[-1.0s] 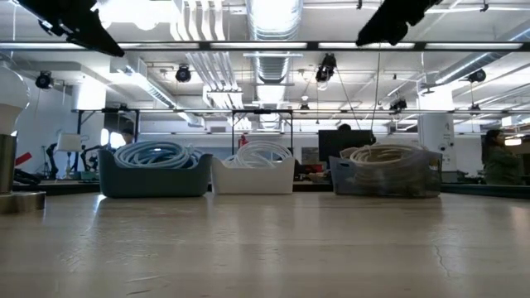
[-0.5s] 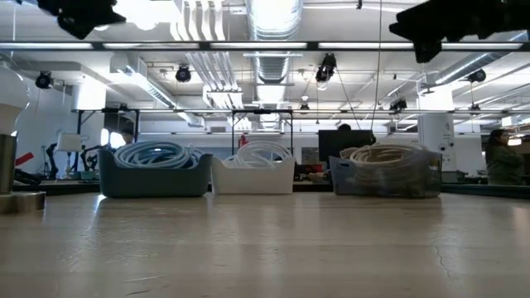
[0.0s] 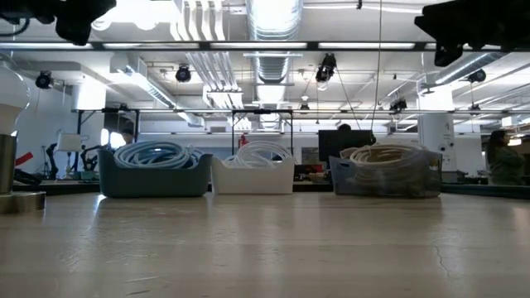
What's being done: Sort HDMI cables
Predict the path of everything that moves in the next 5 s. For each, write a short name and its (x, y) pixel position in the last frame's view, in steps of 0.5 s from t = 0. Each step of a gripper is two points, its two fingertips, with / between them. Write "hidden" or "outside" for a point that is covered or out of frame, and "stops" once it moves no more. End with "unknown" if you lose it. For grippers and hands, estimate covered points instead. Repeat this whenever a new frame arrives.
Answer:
robot's left gripper: (123, 12)/outside (120, 37)/(109, 26) (120, 59)/(107, 50) (120, 66)/(106, 59) stops
robot's right gripper: (418, 16)/(412, 23) (421, 45)/(415, 52) (418, 61)/(413, 66) stops

